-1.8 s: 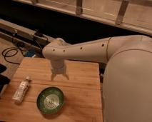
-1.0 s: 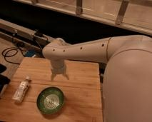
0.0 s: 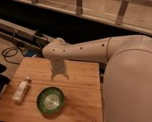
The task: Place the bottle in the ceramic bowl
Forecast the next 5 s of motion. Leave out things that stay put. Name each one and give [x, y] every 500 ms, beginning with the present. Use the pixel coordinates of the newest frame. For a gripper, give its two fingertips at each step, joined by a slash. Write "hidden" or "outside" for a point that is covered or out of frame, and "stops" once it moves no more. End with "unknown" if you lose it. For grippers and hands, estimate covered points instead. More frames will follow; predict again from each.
robot's right gripper: [53, 81]/[68, 79] [52, 74]/[66, 73] [44, 69]/[58, 68] [33, 74]/[49, 71] [29, 78]/[45, 74] [25, 77]/[42, 72] [15, 81]/[31, 74] [15, 85]/[31, 77] [13, 88]/[29, 80] [13, 88]/[29, 80] [12, 87]/[27, 80]

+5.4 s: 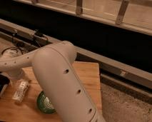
plastic bottle with white label: [22, 90] [22, 90] [22, 90] [22, 89] [23, 87] [25, 86] [29, 86] [38, 89] [42, 93] [42, 93] [49, 93]
robot's right gripper: [13, 89]/[27, 81] [15, 91]/[29, 83] [11, 93]/[26, 85] [14, 96]/[27, 88] [17, 96]/[27, 89] [21, 89]/[23, 88] [28, 86]/[29, 85] [36, 88]/[37, 87] [40, 90]/[42, 90] [40, 91]/[41, 90] [48, 91]/[49, 90]

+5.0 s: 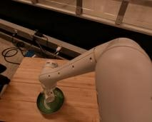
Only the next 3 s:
plastic bottle with white label: [49, 93] [49, 98] [49, 99] [50, 99] stops
robot's right gripper: [48, 91]/[49, 90] [50, 95]/[51, 94] [45, 97]/[54, 95] [40, 98]/[58, 93] stops

